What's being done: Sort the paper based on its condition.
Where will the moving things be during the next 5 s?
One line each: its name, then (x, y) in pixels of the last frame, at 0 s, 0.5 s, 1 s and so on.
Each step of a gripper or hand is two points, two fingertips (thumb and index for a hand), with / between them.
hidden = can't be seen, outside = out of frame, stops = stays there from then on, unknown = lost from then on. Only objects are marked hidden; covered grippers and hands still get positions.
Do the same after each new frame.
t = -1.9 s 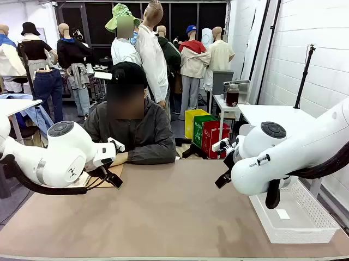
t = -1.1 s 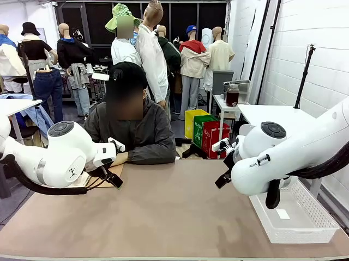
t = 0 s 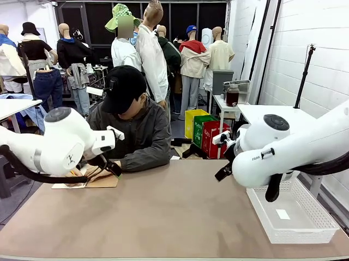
orange pencil: (72, 171) (71, 170) (71, 167) (71, 167) (70, 167) (69, 167) (69, 167) (68, 166) (66, 167) stops
robot's left gripper: (120, 176)/(105, 167) (113, 156)/(97, 147) (110, 139)/(93, 131) (112, 132)/(94, 125) (114, 132)/(98, 126) stops
robot's right gripper: (233, 169)/(218, 179) (235, 146)/(220, 155) (236, 127)/(221, 136) (233, 126)/(219, 134) (230, 124)/(217, 132) stops

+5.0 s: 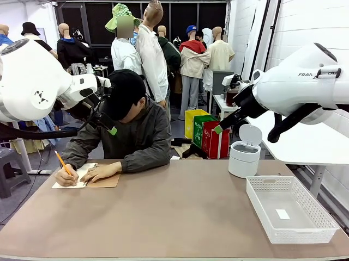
hand on the left: (76, 177)/(74, 181) (75, 177)/(73, 180) (76, 177)/(73, 180) (68, 177)/(65, 180) (70, 175)/(68, 180) stops

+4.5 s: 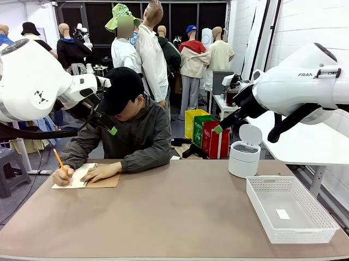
orange pencil: (62, 167) (62, 167) (62, 167) (62, 166) (60, 166) (59, 166) (58, 166) stops
hand on the left: (71, 175)/(69, 180) (71, 175)/(69, 180) (71, 175)/(69, 180) (71, 175)/(69, 180) (69, 174)/(67, 180) (69, 175)/(67, 181) (68, 174)/(65, 180) (63, 174)/(61, 179) stops

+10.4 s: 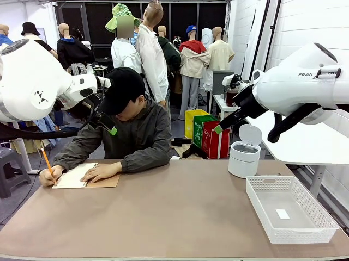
orange pencil: (50, 166) (49, 167) (49, 166) (77, 165) (105, 170) (128, 182) (134, 184) stops
white sheet of notebook paper: (75, 176) (75, 176) (75, 176) (75, 176) (75, 176) (75, 175) (75, 176) (75, 176) (75, 175) (77, 174) (82, 170)
hand on the left: (58, 175)/(55, 181) (57, 175)/(55, 181) (57, 175)/(54, 181) (73, 167)/(68, 171) (80, 179)/(75, 185) (80, 180)/(77, 184) (80, 182)/(76, 187) (81, 182)/(76, 189) (82, 180)/(79, 187) (85, 176)/(83, 182) (93, 171)/(89, 176)
hand on the right: (88, 171)/(81, 181) (88, 171)/(81, 181) (88, 171)/(81, 181) (95, 159)/(88, 170) (111, 166)/(109, 174) (128, 176)/(132, 179) (132, 179)/(137, 180) (133, 179)/(137, 180) (128, 172)/(128, 176) (118, 169)/(113, 175) (103, 173)/(94, 182)

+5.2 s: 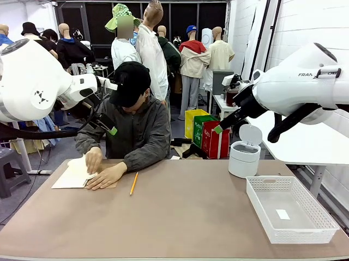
white sheet of notebook paper: (83, 168) (98, 153) (112, 145) (109, 145) (105, 145) (102, 145) (110, 149) (116, 148) (116, 142) hidden hidden
hand on the left: (95, 169)/(92, 173) (118, 148)/(115, 154) (123, 133)/(121, 137) (118, 133)/(116, 138) (112, 133)/(111, 139) (107, 134)/(106, 140) (116, 143)/(116, 148) (113, 144)/(115, 151) (114, 140)/(117, 149) (115, 139)/(119, 148) (111, 139)/(118, 146)
hand on the right: (97, 175)/(86, 184) (97, 175)/(87, 184) (97, 175)/(87, 184) (103, 166)/(94, 174) (110, 157)/(102, 164) (116, 149)/(109, 153) (121, 145)/(113, 152) (121, 140)/(116, 144) (117, 136)/(109, 139) (117, 139)/(107, 144) (118, 136)/(107, 139)

